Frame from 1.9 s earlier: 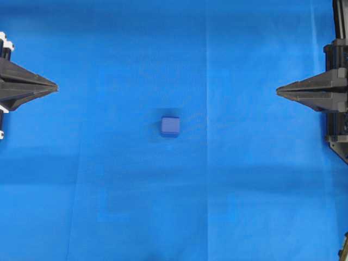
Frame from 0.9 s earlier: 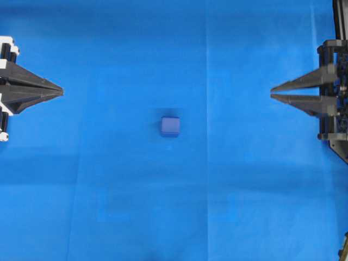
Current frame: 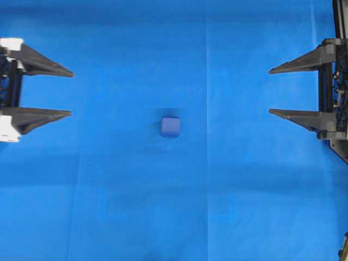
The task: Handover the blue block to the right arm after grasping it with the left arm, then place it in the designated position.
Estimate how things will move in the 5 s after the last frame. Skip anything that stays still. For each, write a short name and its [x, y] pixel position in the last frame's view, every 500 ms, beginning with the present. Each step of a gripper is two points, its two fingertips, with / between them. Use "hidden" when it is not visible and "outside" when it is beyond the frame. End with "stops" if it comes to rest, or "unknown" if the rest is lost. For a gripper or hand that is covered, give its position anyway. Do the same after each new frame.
left gripper: [73, 75]/[71, 113] [135, 76]/[134, 116] [192, 80]/[192, 119] [186, 91]/[188, 127] [170, 98]/[172, 134] [170, 99]/[172, 135] [170, 99]/[172, 135] [170, 99]/[172, 135] [171, 105]/[173, 137] [170, 112]/[172, 139] [170, 115]/[172, 137]
right gripper: [269, 72]/[269, 111] [265, 72]/[265, 111] [265, 72]/[265, 111] [265, 72]/[265, 111] [264, 73]/[264, 111] [264, 73]/[264, 111] [264, 73]/[264, 111] [264, 73]/[264, 111] [263, 74]/[263, 112] [260, 76]/[260, 114] [259, 76]/[259, 114]

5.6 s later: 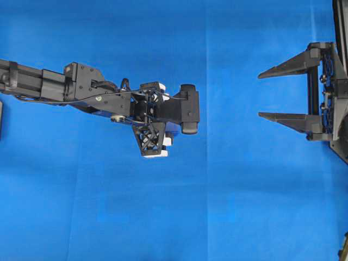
blue block: [170, 126] [170, 126] [168, 115] [159, 104] [156, 100] [157, 100] [157, 101] [159, 99] [152, 92] [146, 91] [146, 90]
left gripper: [171, 118]/[172, 135] [171, 118]/[172, 135] [171, 105]/[173, 126] [163, 93]/[166, 118] [161, 88]/[163, 115] [161, 88]/[164, 115] [162, 88]/[164, 115] [163, 86]/[167, 115] [157, 77]/[163, 110] [153, 77]/[158, 108] [153, 76]/[158, 107]

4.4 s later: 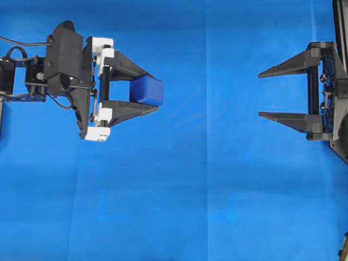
right gripper: [258, 76]/[258, 114] [258, 75]/[258, 114] [259, 73]/[258, 112] [259, 74]/[257, 105] [257, 82]/[254, 99] [256, 83]/[254, 97] [256, 83]/[254, 97] [255, 83]/[254, 97] [247, 86]/[246, 100] [207, 89]/[210, 102] [162, 88]/[169, 102]

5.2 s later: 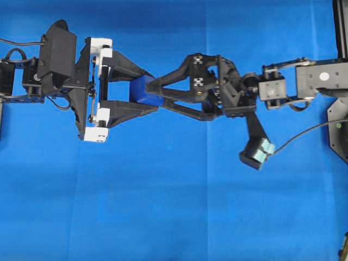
blue block: [146, 91] [146, 89] [145, 88] [145, 87] [146, 86] [178, 82] [209, 79] [209, 80] [210, 87] stops
left gripper: [153, 77]/[159, 109] [153, 75]/[158, 108] [152, 74]/[158, 107] [152, 73]/[158, 107] [153, 71]/[158, 113] [150, 73]/[153, 113] [147, 74]/[147, 113] stops
right gripper: [146, 88]/[153, 101] [139, 88]/[148, 100] [132, 88]/[144, 98] [132, 87]/[144, 98] [133, 83]/[144, 96] [166, 79]/[176, 93] [198, 75]/[207, 90] [198, 74]/[207, 94] [200, 71]/[206, 104] [201, 71]/[205, 106] [202, 72]/[204, 107]

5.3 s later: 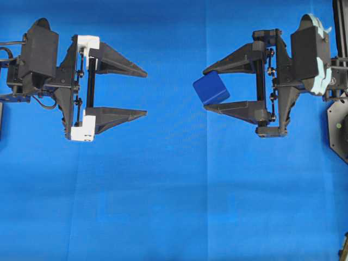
blue block: [211, 88] [212, 88] [213, 89] [218, 94] [233, 106] [232, 108] [230, 109] [208, 117] [179, 125] [168, 127] [166, 127]
right gripper: [203, 72]/[204, 107] [203, 72]/[204, 107] [205, 73]/[205, 108] [210, 79]/[210, 112] [225, 91]/[224, 122] [224, 93]/[223, 123] [222, 94]/[221, 125] [201, 103]/[201, 132] [173, 112]/[174, 139] [162, 115]/[163, 141] [160, 115]/[161, 140]

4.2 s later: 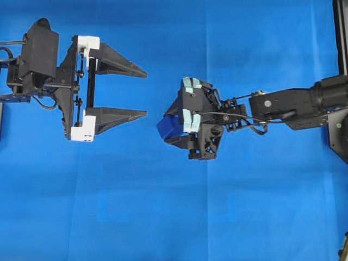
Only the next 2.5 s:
right gripper: [164, 115]/[164, 141] [161, 115]/[162, 140] [159, 115]/[160, 140] [158, 114]/[159, 140] [158, 111]/[159, 139] [164, 104]/[165, 133]

